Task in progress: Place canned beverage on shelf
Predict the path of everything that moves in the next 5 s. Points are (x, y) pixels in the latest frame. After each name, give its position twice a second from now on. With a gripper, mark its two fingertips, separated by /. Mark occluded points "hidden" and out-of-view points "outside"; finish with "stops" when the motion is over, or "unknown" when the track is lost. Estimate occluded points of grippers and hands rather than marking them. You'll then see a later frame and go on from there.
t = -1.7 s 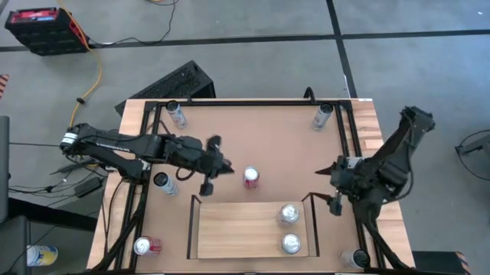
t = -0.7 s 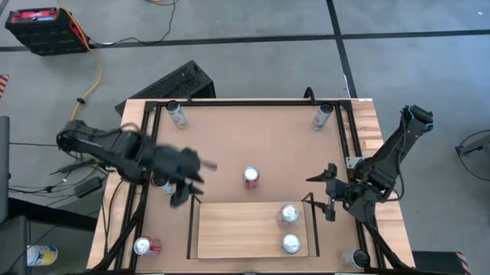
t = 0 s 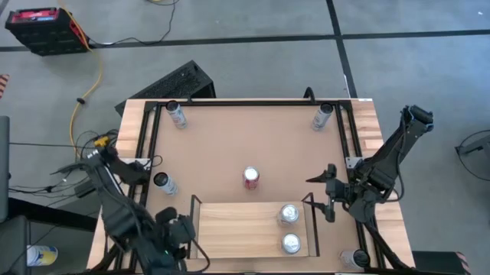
robot's left gripper: (187, 245)/(189, 254) (160, 239)/(167, 250) (141, 248)/(146, 264) (145, 238)/(148, 253) (146, 230)/(152, 245) (154, 212)/(162, 224) (160, 210)/(168, 223) (155, 216)/(169, 232) (142, 233)/(156, 248) (138, 239)/(151, 256) (140, 236)/(153, 254)

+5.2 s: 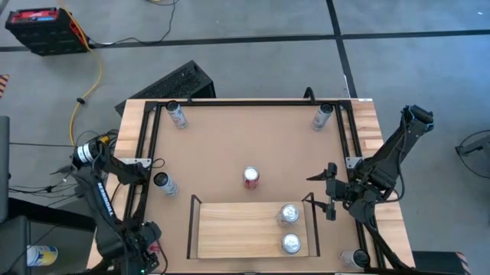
pink soda can: (148, 246) (149, 247) (156, 235) (162, 210) (181, 182) (227, 176) (256, 207) (258, 213) (256, 215) (252, 217) (248, 216)
robot's left gripper: (138, 239)/(149, 257) (141, 241)/(148, 255) (148, 229)/(156, 243) (150, 208)/(160, 220) (165, 173)/(174, 186) (225, 172)/(227, 187) (249, 195)/(249, 212) (251, 201)/(251, 217) (250, 205)/(250, 221) (247, 206)/(248, 224) (247, 208)/(248, 225)

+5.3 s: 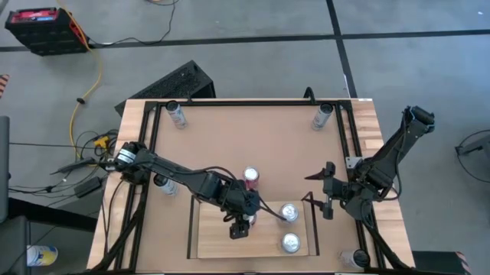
pink soda can: (249, 216) (251, 216) (255, 214) (264, 221) (267, 216) (245, 214) (243, 214) (256, 217) (260, 241) stops
robot's left gripper: (249, 209)/(249, 226) (251, 207)/(253, 224) (255, 204)/(257, 221) (266, 213)/(266, 229) (275, 202)/(275, 218) (243, 202)/(244, 222) (243, 204)/(245, 222) (259, 207)/(260, 223) (263, 230)/(262, 247) stops

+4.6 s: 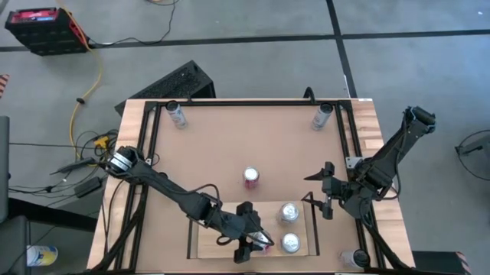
robot's left gripper: (264, 232)/(263, 248) (263, 231)/(263, 250) (268, 232)/(266, 252) (262, 180)/(264, 198) (259, 164)/(262, 181) (257, 166)/(259, 182) (250, 161)/(249, 177) (253, 165)/(246, 180) (259, 169)/(250, 184) (256, 170)/(249, 184) (255, 162)/(256, 175)

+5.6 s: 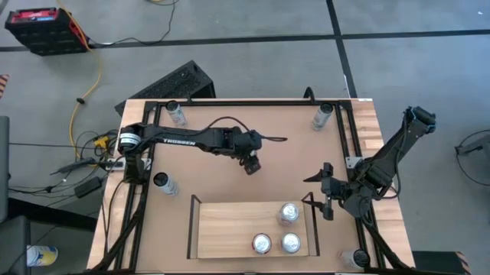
pink soda can: (250, 159) (250, 160) (253, 160) (253, 160) (254, 159) (254, 158) (253, 158) (253, 165) (260, 194) (264, 212) (264, 214)
robot's left gripper: (250, 146)/(257, 158) (250, 146)/(256, 158) (251, 144)/(259, 160) (261, 145)/(260, 163) (257, 141)/(258, 158) (257, 145)/(258, 162) (257, 148)/(257, 165) (256, 152)/(257, 166) (262, 189)/(261, 205) (266, 202)/(265, 219) (267, 203)/(266, 220)

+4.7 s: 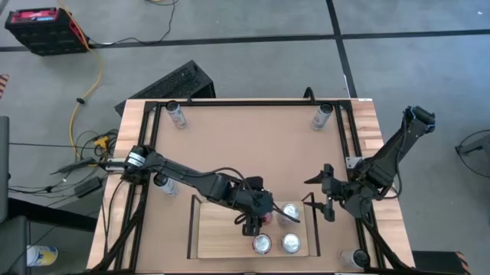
robot's left gripper: (267, 203)/(266, 220) (267, 203)/(265, 220) (267, 206)/(266, 222) (266, 207)/(265, 223) (267, 205)/(266, 226) (268, 205)/(267, 226) (272, 201)/(271, 223) (263, 202)/(260, 226) (240, 255)/outside (250, 256)/(249, 259) (254, 252)/(254, 253)

